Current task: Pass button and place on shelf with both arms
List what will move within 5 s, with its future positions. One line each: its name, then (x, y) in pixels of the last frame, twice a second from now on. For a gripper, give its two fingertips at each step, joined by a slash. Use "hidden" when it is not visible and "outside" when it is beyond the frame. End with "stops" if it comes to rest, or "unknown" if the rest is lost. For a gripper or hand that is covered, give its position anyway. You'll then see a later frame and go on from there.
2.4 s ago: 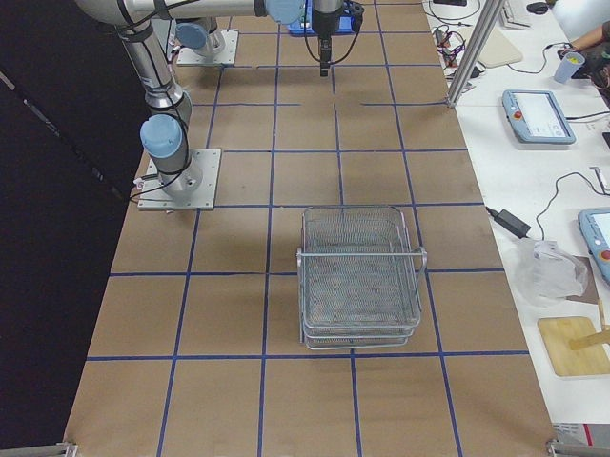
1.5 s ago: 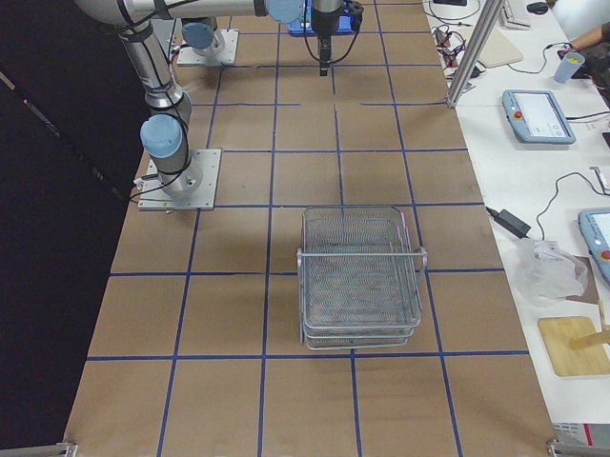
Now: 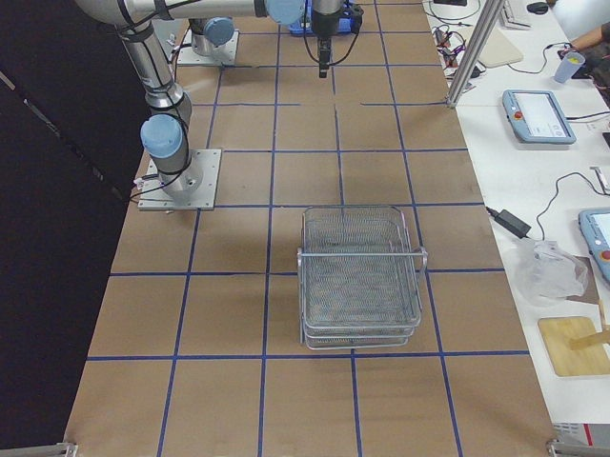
robot's left gripper: (328, 13)/(318, 21) (328, 18)/(320, 25) (333, 15)/(329, 18) (347, 10)/(340, 12) (350, 30)/(341, 30) (345, 51)/(336, 50) (337, 60)/(326, 59) (333, 61)/(322, 59) (329, 61)/(317, 59) stops
robot's right gripper: (322, 59)/(322, 78) (322, 59)/(322, 77) (322, 58)/(322, 77) (322, 58)/(322, 77) (320, 52)/(325, 72) (316, 54)/(332, 72) (315, 52)/(338, 68) (314, 55)/(343, 61) (314, 50)/(344, 52) (307, 44)/(336, 47) (305, 45)/(335, 48)

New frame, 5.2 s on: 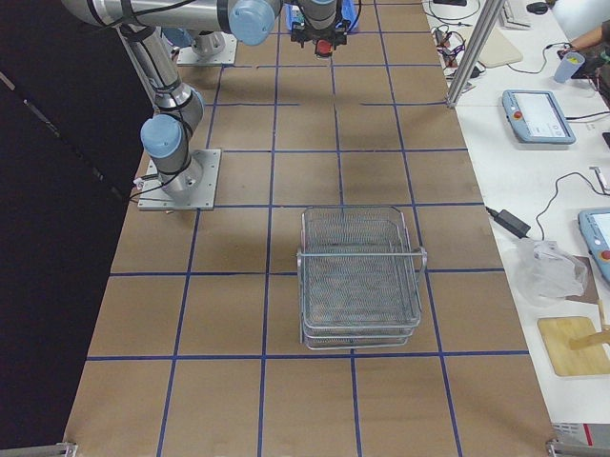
red push button: (323, 49) (322, 48) (320, 47) (319, 48) (320, 54) (329, 89) (343, 140) (357, 190) (361, 212) (359, 220) (358, 227)
robot's left gripper: (328, 58)/(316, 56) (325, 58)/(313, 56) (324, 58)/(311, 56) (327, 53)/(310, 50) (338, 38)/(311, 37) (339, 13)/(318, 20) outside/(319, 5) outside outside outside outside
robot's right gripper: (305, 45)/(334, 48) (307, 48)/(331, 50) (314, 48)/(326, 49) (314, 48)/(326, 49) (315, 52)/(327, 53) (330, 99)/(342, 100) (353, 154)/(366, 155) (356, 201)/(369, 203) (351, 218)/(364, 221) (344, 220)/(365, 225) (335, 178)/(367, 189)

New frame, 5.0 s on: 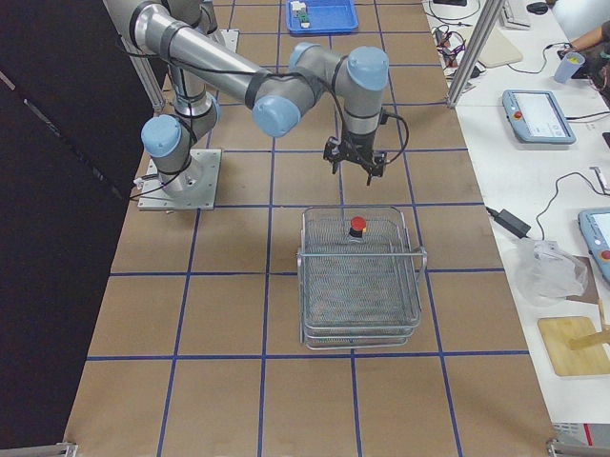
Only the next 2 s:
robot's right gripper: (335, 174)/(366, 185) (318, 102)/(342, 114) (323, 62)/(337, 78) (331, 59)/(336, 77) (329, 56)/(331, 74)

